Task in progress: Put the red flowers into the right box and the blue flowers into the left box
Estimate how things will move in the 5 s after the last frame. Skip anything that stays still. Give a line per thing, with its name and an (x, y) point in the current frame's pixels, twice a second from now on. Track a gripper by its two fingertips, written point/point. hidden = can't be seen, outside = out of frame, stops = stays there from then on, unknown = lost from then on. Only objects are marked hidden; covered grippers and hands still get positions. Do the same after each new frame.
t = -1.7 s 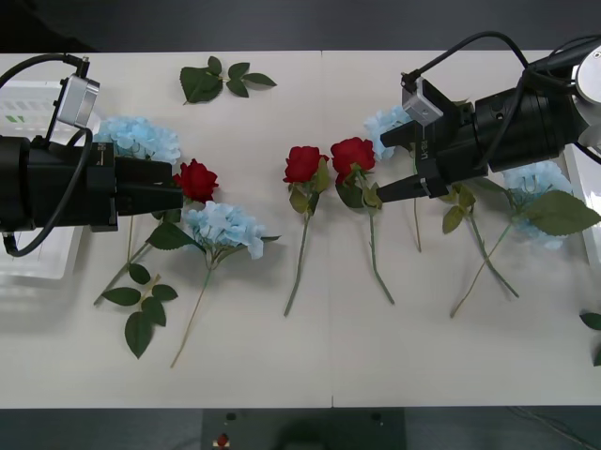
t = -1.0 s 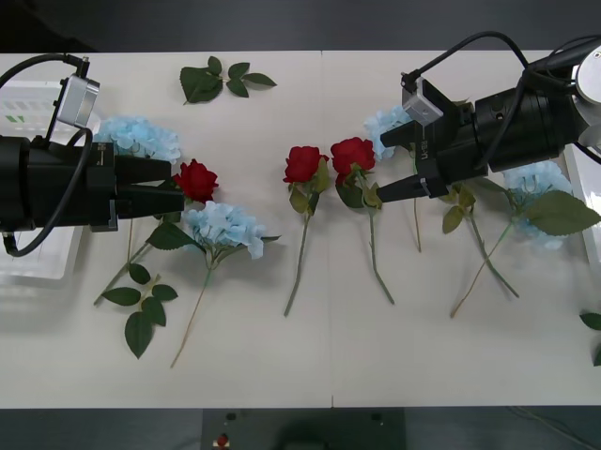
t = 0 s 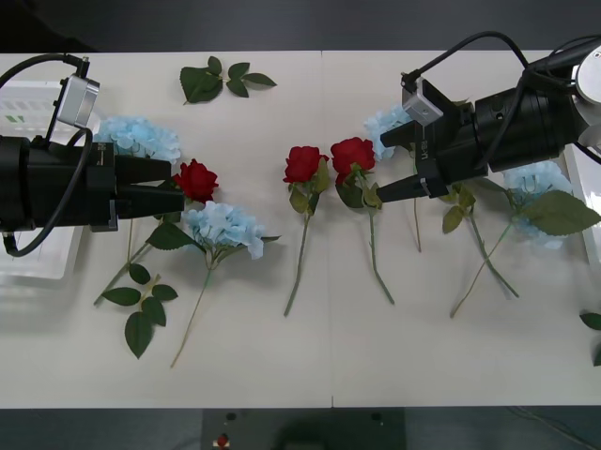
blue hydrangea: (131, 182) (131, 182) (131, 182) (131, 182) (131, 182) (131, 182) (131, 182) (132, 181) (122, 165) (83, 103) hidden
blue hydrangea: (526, 232) (526, 232) (526, 232) (526, 232) (522, 232) (516, 233) (509, 234) (529, 162) (542, 69) (444, 76) (361, 75)
robot's left gripper: (180, 198)/(170, 171) (169, 208)/(159, 189) (86, 179)/(57, 168) (114, 202)/(74, 197) (132, 184)/(88, 175) (146, 190)/(102, 178) (152, 199)/(109, 190) (156, 202)/(121, 195) (138, 193)/(138, 193) (61, 108)/(61, 108) outside
robot's right gripper: (378, 191)/(381, 143) (379, 213)/(381, 166) (428, 172)/(451, 164) (479, 196)/(530, 214) (468, 213)/(514, 228) (478, 224)/(511, 234) (504, 234)/(504, 234) (507, 190)/(508, 190) (578, 103)/(578, 103) (458, 77)/(458, 77) (358, 59)/(358, 59)

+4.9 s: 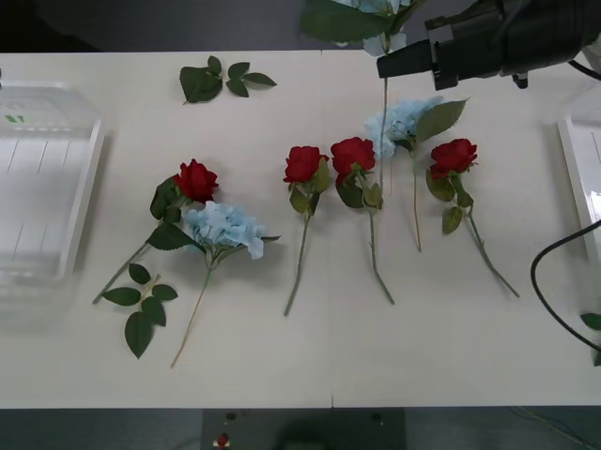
blue hydrangea: (372, 75) (318, 76) (264, 76) (231, 76) (229, 75) (228, 75) (227, 74) (216, 72) (189, 69) (77, 55) hidden
robot's left gripper: outside outside outside (30, 152)/outside (168, 201)/(149, 183) (232, 151)/(208, 124) (245, 123)/(233, 111) (239, 117)/(239, 117) (225, 108)/(225, 107) (57, 115)/(56, 115) outside
robot's right gripper: (380, 65)/(380, 65) (279, 64)/(279, 64) (227, 45)/(227, 45) (218, 47)/(218, 47) (218, 39)/(218, 39) (217, 39)/(217, 39) (217, 39)/(217, 39) (212, 38)/(212, 38) (234, 42)/(260, 37) (337, 155)/(363, 137) (443, 190)/(479, 170)

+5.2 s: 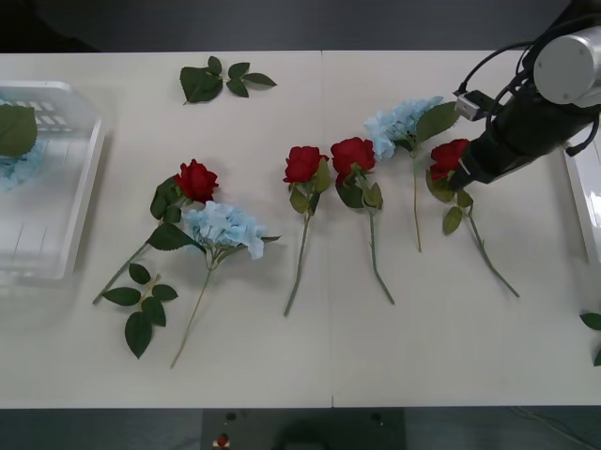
red rose: (468, 211) (468, 211) (468, 211) (468, 211) (468, 211) (474, 212) hidden hidden hidden (593, 139) (593, 139)
red rose: (162, 225) (162, 225) (162, 225) (162, 225) (162, 225) (162, 225) (162, 225) (162, 225) (162, 224) (171, 231) (149, 191)
robot's left gripper: outside outside (28, 221)/outside (42, 165)/outside (158, 198)/(104, 185) (171, 203)/(122, 191) (181, 211)/(135, 196) (203, 215)/(158, 197) (199, 204)/(156, 187) (191, 200)/(187, 198) (160, 159)/(159, 159)
robot's right gripper: (454, 185)/(495, 166) (450, 184)/(491, 164) (445, 200)/(484, 179) (447, 199)/(487, 179) (453, 195)/(466, 189) (464, 195)/(465, 195) (527, 143)/(528, 143) outside outside outside (565, 138)/outside

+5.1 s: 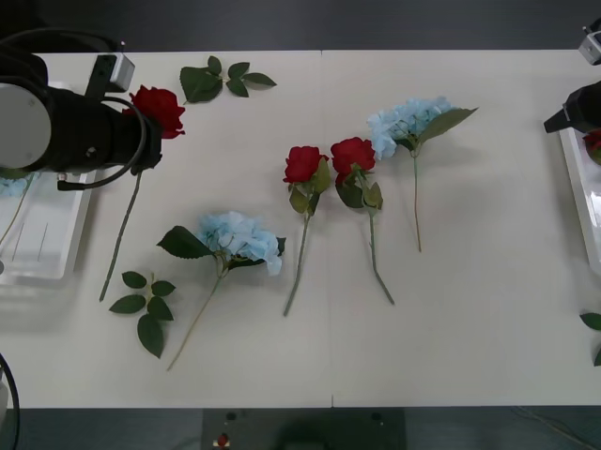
red rose: (143, 181) (186, 112) (278, 109) (317, 114) (331, 127) (349, 134) (347, 134) (403, 125) (506, 115) hidden hidden
robot's left gripper: (155, 143)/(155, 143) (192, 53)/(192, 53) (279, 48)/(279, 49) (326, 64)/(326, 64) (338, 78)/(338, 79) (365, 86)/(365, 86) (379, 90)/(370, 96) (244, 121)/(215, 132) (163, 216)/(128, 199) (222, 282)/(189, 253) (245, 296)/(209, 265)
robot's right gripper: (551, 125)/(599, 111) (456, 149)/(479, 147) (408, 174)/(420, 163) (330, 174)/(339, 164) (304, 166)/(312, 160) (309, 162)/(309, 162) (309, 162)/(310, 162) (318, 159)/(319, 159) (471, 144)/(471, 144) outside outside

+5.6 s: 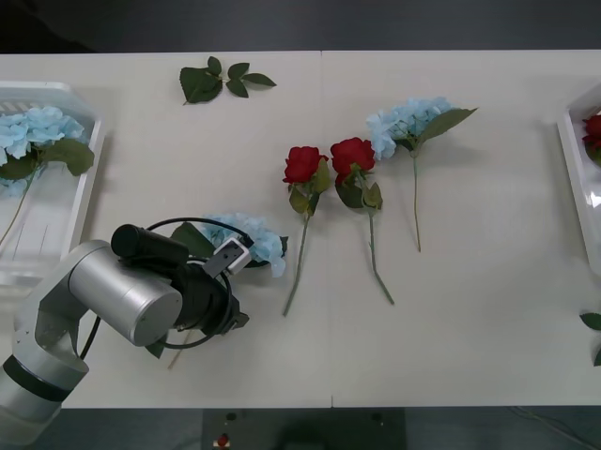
blue hydrangea: (226, 279) (226, 279) (229, 278) (227, 274) (227, 274) (199, 248) (99, 143) (8, 59) (4, 84) (10, 119) (13, 129)
blue hydrangea: (418, 163) (418, 163) (418, 163) (418, 163) (418, 163) (417, 163) (412, 159) (395, 135) (363, 83) (291, 63) (214, 59)
robot's left gripper: (244, 318)/(210, 283) (226, 302)/(212, 288) (218, 290)/(218, 290) (230, 297)/(207, 277) (217, 287)/(214, 284) (204, 286)/(203, 286) (72, 190)/(72, 190) outside outside outside outside
robot's right gripper: outside (570, 168)/outside (455, 155)/(496, 153) (403, 169)/(446, 163) (387, 169)/(428, 166) (390, 174)/(427, 170) (407, 173)/(407, 173) (419, 137)/(419, 137) (394, 87)/(394, 87) (300, 69)/(300, 69) (230, 70)/(230, 69)

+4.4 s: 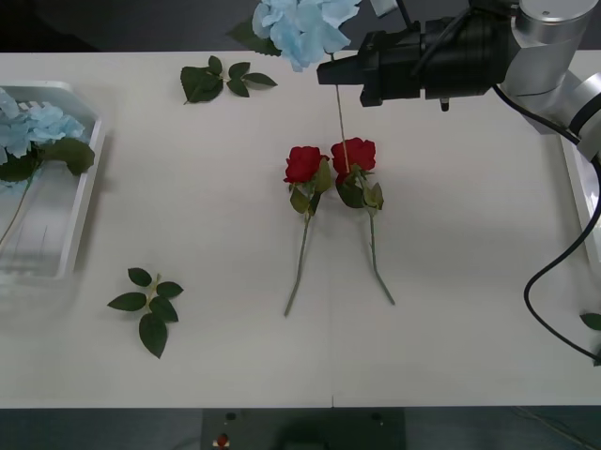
blue hydrangea: (9, 116) (13, 129) stops
blue hydrangea: (307, 64) (228, 58) (160, 64) (141, 66) (141, 66) (141, 66) (141, 66) (87, 69) (34, 73) hidden hidden
robot's left gripper: outside (9, 164)/outside (32, 97)/(4, 102) (197, 177)/(178, 164) (220, 185)/(205, 163) (221, 156)/(209, 141) (213, 144)/(213, 144) (189, 124)/(189, 124) (62, 134)/(61, 134) outside outside
robot's right gripper: (319, 70)/(320, 70) (239, 50)/(239, 50) (175, 60)/(175, 60) (159, 59)/(159, 59) (158, 60)/(158, 60) (158, 60)/(158, 60) (158, 58)/(158, 58) (149, 64)/(167, 53) (196, 70)/(218, 49) (335, 158)/(353, 135) (413, 193)/(438, 173)

